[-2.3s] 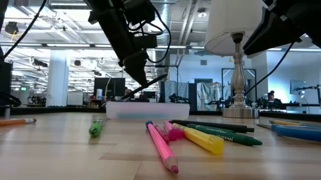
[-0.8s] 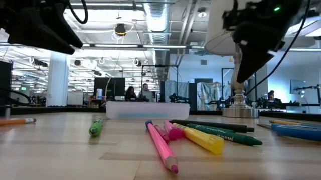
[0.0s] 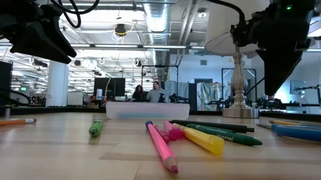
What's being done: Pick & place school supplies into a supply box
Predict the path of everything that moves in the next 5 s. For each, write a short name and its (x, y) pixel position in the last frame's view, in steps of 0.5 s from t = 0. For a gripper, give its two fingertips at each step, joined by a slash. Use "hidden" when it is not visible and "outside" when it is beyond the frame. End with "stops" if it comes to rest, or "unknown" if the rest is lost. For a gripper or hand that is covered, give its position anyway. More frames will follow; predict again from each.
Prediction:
blue scissors: (296, 132) (296, 132) (296, 132) (296, 132) (296, 131) (294, 131) (292, 131) (287, 124) (272, 108) (226, 77) (185, 83)
robot's left gripper: (76, 55)/(70, 62) (67, 65)/(60, 70) (67, 65)/(60, 70) (68, 64)/(61, 70) (69, 63)/(62, 69) (70, 62)/(62, 68) (70, 62)/(63, 68) (71, 61)/(64, 67) (71, 61)/(64, 67) (72, 59)/(66, 66) (72, 59)/(67, 65)
robot's right gripper: (269, 94)/(270, 94) (290, 89)/(293, 91) (284, 101)/(288, 104) (300, 98)/(303, 102) (316, 108)/outside outside outside outside (312, 112)/(315, 110) (244, 83)/(244, 81) (190, 87)/(191, 85)

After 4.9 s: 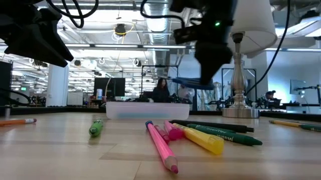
blue scissors: (192, 83) (161, 84) (157, 91) (157, 94) (157, 97) (156, 103) (153, 109) (152, 113) stops
robot's right gripper: (201, 87)/(201, 85) (168, 89)/(169, 87) (168, 95)/(168, 93) (168, 101)/(168, 100) (172, 103)/(172, 102) (172, 103)/(171, 101) (172, 103)/(171, 101) (172, 104)/(171, 100) (172, 82)/(172, 80) (215, 73)/(218, 73) (266, 84)/(269, 80)

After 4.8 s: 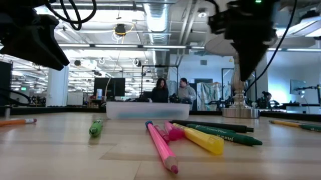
robot's left gripper: (68, 64)/(63, 68) (59, 73)/(53, 76) outside outside outside outside outside outside outside outside outside
robot's right gripper: (243, 80)/(246, 78) (285, 76)/(288, 74) (269, 60)/(273, 60) (266, 59)/(270, 59) (266, 60)/(270, 59) (266, 60)/(270, 59) (266, 60)/(270, 59) (266, 60)/(270, 59) (266, 60)/(270, 59) (263, 61)/(267, 60) (259, 62)/(263, 61)

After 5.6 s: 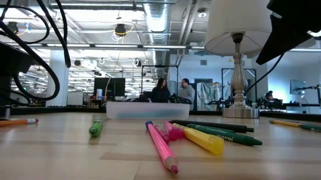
black pen: (1, 120) (7, 120) (20, 119) (36, 113) (48, 96) (87, 85) (133, 76) (142, 89) (145, 93) (146, 94) hidden
robot's left gripper: outside outside (22, 121)/(20, 123) (43, 114)/(42, 116) (52, 98)/(51, 98) (95, 78)/(95, 79) (143, 74)/(143, 74) (145, 90)/(145, 90) (147, 95)/(148, 95) (147, 93)/(148, 95) (133, 88)/(131, 89)

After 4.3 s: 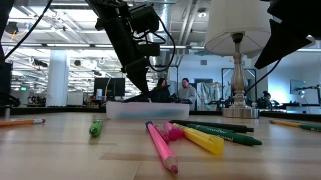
yellow pencil: (299, 125) (299, 125) (299, 125) (299, 125) (299, 125) (299, 125) (299, 125) (299, 125) (299, 125) (294, 126) (267, 127)
dark green crayon: (312, 128) (312, 128) (312, 128) (312, 128) (312, 128) (312, 128) (312, 128) (312, 128) (312, 128) (297, 128) (254, 129)
robot's left gripper: (147, 94)/(148, 95) (144, 91)/(145, 93) (119, 70)/(115, 71) (89, 30)/(84, 27) (80, 40)/(73, 38) stops
robot's right gripper: (257, 67)/(260, 65) (257, 67)/(260, 65) (253, 66)/(258, 66) (288, 85)/(293, 85) (277, 94)/(284, 92) (257, 97)/(261, 97) (295, 96)/(304, 93) (315, 119)/outside (319, 118)/outside (320, 131)/outside outside

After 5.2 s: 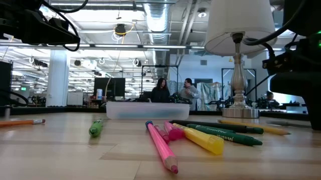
yellow pencil: (255, 127) (245, 127) stops
gray pen: (297, 125) (296, 125) (297, 128) (296, 130) (296, 131) (296, 131) (295, 131) (295, 131) (289, 123) (282, 112) (258, 94)
robot's right gripper: outside outside outside outside outside (313, 141)/(313, 141) (313, 142)/(316, 142) outside (316, 144)/(316, 144) (281, 118)/(281, 118) (254, 94)/(254, 94)

